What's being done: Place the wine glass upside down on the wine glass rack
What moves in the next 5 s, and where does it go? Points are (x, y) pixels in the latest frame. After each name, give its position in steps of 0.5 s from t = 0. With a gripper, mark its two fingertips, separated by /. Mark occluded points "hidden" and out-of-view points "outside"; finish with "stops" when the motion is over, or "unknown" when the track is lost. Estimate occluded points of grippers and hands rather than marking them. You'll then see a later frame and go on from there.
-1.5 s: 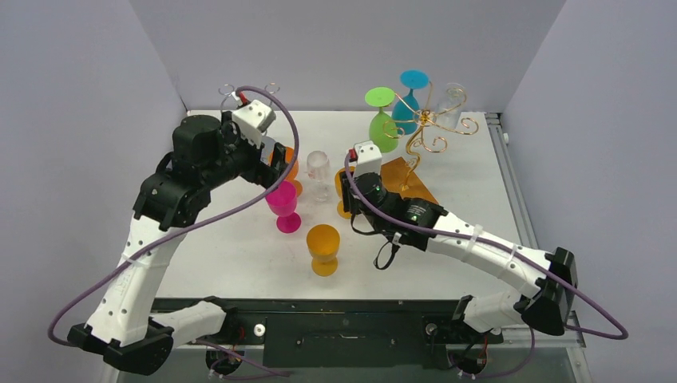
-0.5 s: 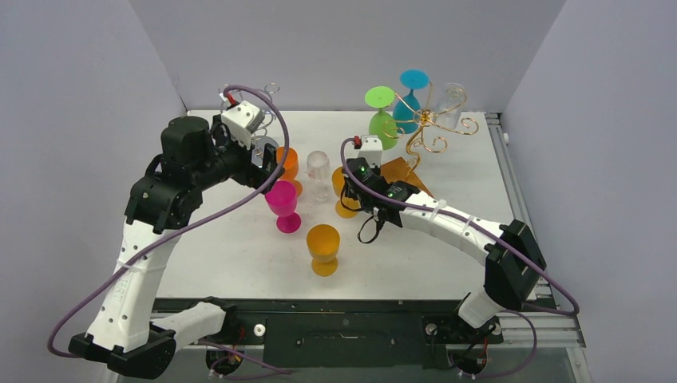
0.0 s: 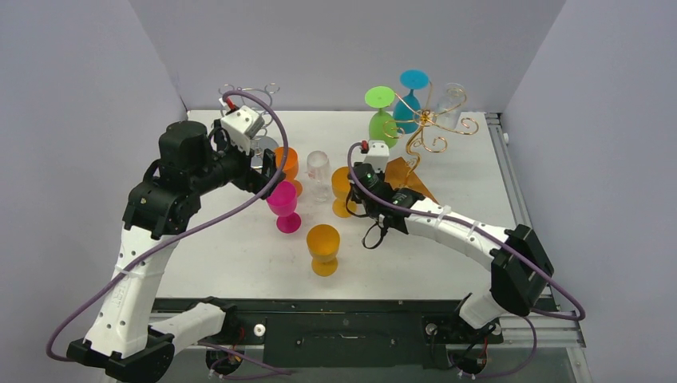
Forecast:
yellow-orange plastic wine glass: (346, 189) (340, 194) (334, 198) (338, 197) (339, 195) (340, 194) (348, 187) (372, 137) (356, 152) (341, 159) (331, 172)
robot's left gripper: (254, 153)/(284, 174) (257, 156)/(287, 177) (257, 155)/(287, 176) (258, 156)/(288, 176) (259, 156)/(288, 177) (257, 158)/(287, 179) (259, 157)/(288, 179) (267, 154)/(294, 178) (279, 156)/(301, 180) (295, 165)/(305, 177) (291, 146)/(292, 147)
robot's right gripper: (356, 185)/(362, 185) (365, 197)/(372, 197) (355, 195)/(363, 193) (357, 203)/(370, 201) (354, 185)/(371, 184) (348, 190)/(359, 189) (368, 172)/(370, 171) (403, 125)/(406, 125) (385, 137)/(387, 136) (369, 142)/(372, 141) (355, 175)/(377, 159)

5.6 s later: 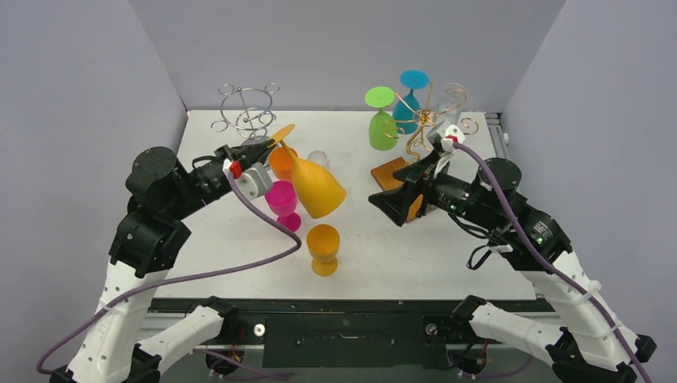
yellow-orange plastic wine glass: (311, 179) (314, 186) (313, 190) (315, 202) (339, 182) (390, 164) (392, 159) (392, 154) (391, 153) (387, 155) (384, 156)
robot's left gripper: (274, 141)/(275, 143) (286, 149)/(287, 150) (288, 155)/(288, 157) (289, 150)/(298, 181) (285, 141)/(300, 183) (280, 145)/(298, 189) stops
robot's right gripper: (369, 196)/(391, 173) (321, 219)/(332, 192) (309, 225)/(317, 197) (311, 229)/(319, 208) (329, 208)/(344, 192) (373, 185)/(395, 179) (388, 175)/(410, 172) (381, 172)/(403, 169) (373, 170)/(394, 166) (368, 171)/(388, 166) (366, 176)/(387, 169)

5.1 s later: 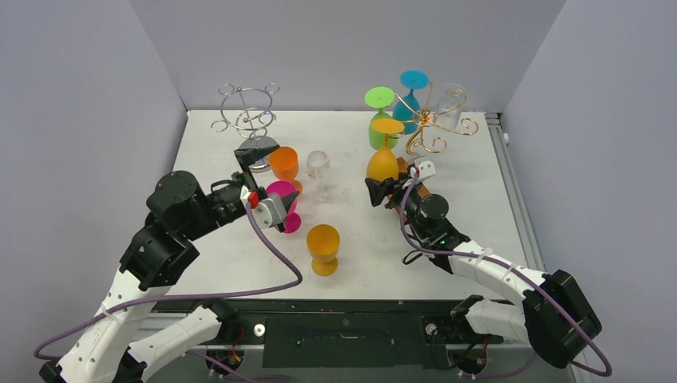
robot's left gripper: (279, 147)/(298, 190) (281, 147)/(299, 190) (285, 146)/(302, 189) (289, 143)/(306, 185) (284, 138)/(307, 178) (221, 118)/(259, 141) (221, 130)/(258, 153) (228, 134)/(263, 160) (230, 137)/(265, 163) (234, 142)/(267, 169) (250, 148)/(279, 174)
robot's right gripper: (367, 178)/(388, 172) (373, 181)/(394, 175) (373, 182)/(398, 176) (374, 196)/(399, 190) (365, 234)/(389, 224) (317, 178)/(338, 172) (313, 169)/(328, 165) (320, 163)/(334, 161) (318, 167)/(328, 165) (323, 172)/(327, 172) (347, 156)/(351, 155)

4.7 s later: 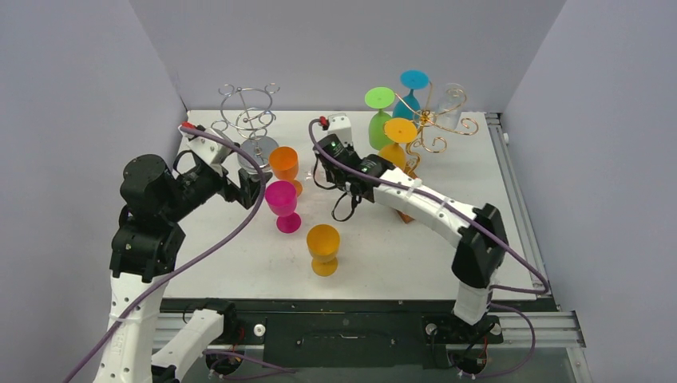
clear wine glass: (328, 173) (325, 176) (322, 179) (319, 183) (313, 189) (304, 194) (297, 200) (296, 203) (308, 202) (381, 182) (436, 174)
robot's left gripper: (240, 145)/(271, 172) (259, 156)/(285, 181) (276, 169)/(293, 187) (288, 179)/(289, 180) (272, 160)/(273, 162) (261, 151)/(262, 153) (264, 165)/(265, 167) (266, 174)/(267, 176) (264, 170)/(271, 186) (251, 145)/(273, 186) (248, 141)/(274, 183)
robot's right gripper: (334, 167)/(338, 166) (357, 161)/(361, 159) (344, 169)/(349, 167) (341, 176)/(346, 173) (341, 219)/(365, 197) (341, 228)/(361, 196) (305, 231)/(318, 196) (289, 250)/(295, 219) (298, 242)/(305, 216) (358, 206)/(377, 187) (413, 192)/(436, 185)

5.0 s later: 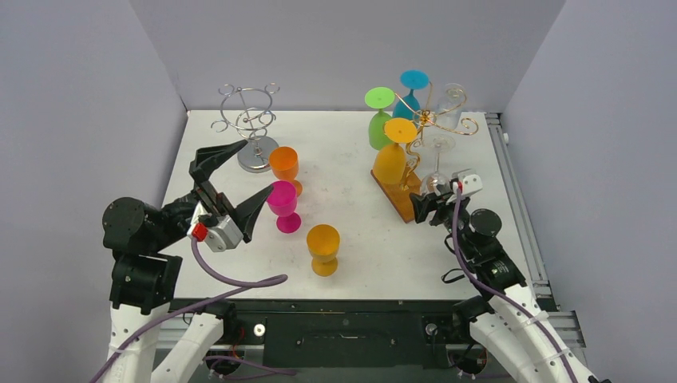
clear wine glass: (436, 175) (437, 164) (439, 153) (424, 152) (428, 155) (435, 162) stops
robot's right gripper: (412, 193)/(436, 185) (424, 182)/(447, 179) (416, 174)/(438, 171) (403, 178)/(423, 172) (407, 179)/(428, 172) (412, 184)/(433, 180) (411, 184)/(433, 181) (407, 187)/(430, 185) (401, 203)/(423, 201) (396, 163)/(416, 155) (415, 108)/(438, 103)

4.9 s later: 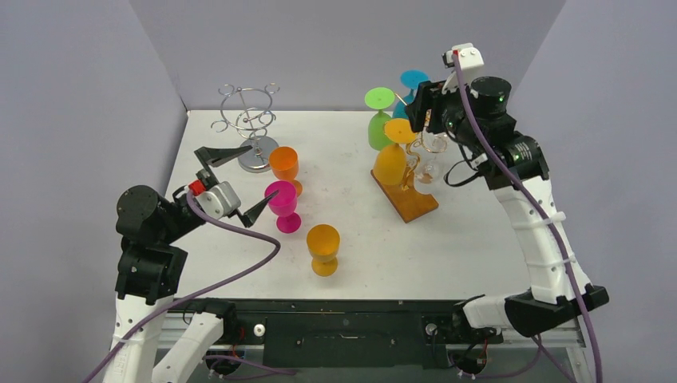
yellow-orange plastic wine glass: (392, 158) (392, 158) (392, 158) (392, 158) (380, 144) (364, 127) (361, 115) (355, 115) stops
clear wine glass: (431, 163) (431, 163) (431, 163) (430, 164) (410, 159) (384, 152) (368, 143) (362, 141) stops
gold wine glass rack with wooden base: (421, 153) (421, 153) (421, 153) (421, 153) (409, 152) (393, 150) (388, 145) stops
green plastic wine glass: (382, 121) (382, 121) (382, 121) (382, 121) (384, 113) (386, 103) (399, 97) (391, 97) hidden hidden (388, 97)
blue plastic wine glass: (408, 104) (408, 104) (408, 104) (408, 104) (413, 107) (420, 110) (431, 112) (426, 110) stops
robot's left gripper: (253, 146)/(279, 187) (253, 148)/(279, 189) (252, 145)/(278, 185) (251, 146)/(278, 186) (251, 146)/(278, 186) (249, 147)/(276, 187) (247, 148)/(275, 189) (246, 149)/(274, 188) (232, 145)/(267, 167) (203, 154)/(242, 159) (202, 156)/(241, 163)
robot's right gripper: (407, 108)/(430, 102) (420, 115)/(437, 109) (421, 116)/(435, 110) (420, 117)/(425, 114) (412, 113)/(418, 111) (399, 108)/(405, 107) (397, 105)/(402, 104) (390, 92)/(408, 90) (346, 119)/(369, 109) (278, 191)/(295, 178) (285, 186)/(299, 178)

